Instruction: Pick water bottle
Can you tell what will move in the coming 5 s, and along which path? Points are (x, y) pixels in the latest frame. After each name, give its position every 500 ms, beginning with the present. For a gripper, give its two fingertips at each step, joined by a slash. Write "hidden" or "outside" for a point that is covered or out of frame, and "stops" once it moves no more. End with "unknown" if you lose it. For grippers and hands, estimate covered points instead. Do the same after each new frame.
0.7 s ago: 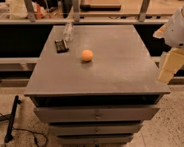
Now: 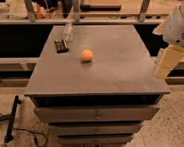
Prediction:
robot gripper: (159, 77)/(153, 32) (147, 68)/(148, 26) (136, 59)/(142, 19) (125, 54)/(136, 18) (114, 50)/(129, 16) (105, 46)/(122, 15) (97, 41)/(116, 14) (89, 37)/(110, 13) (81, 33)/(102, 11) (73, 33)/(95, 12) (69, 36)/(90, 15)

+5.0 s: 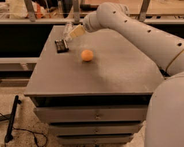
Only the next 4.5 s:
robot gripper: (69, 36)/(90, 15) (64, 35)/(87, 14) (59, 34)/(85, 13) (58, 32)/(81, 16) (58, 34)/(80, 17) (58, 34)/(80, 18) (58, 34)/(80, 18) (59, 33)/(82, 18) (66, 28)/(89, 12) (71, 22)/(94, 5)

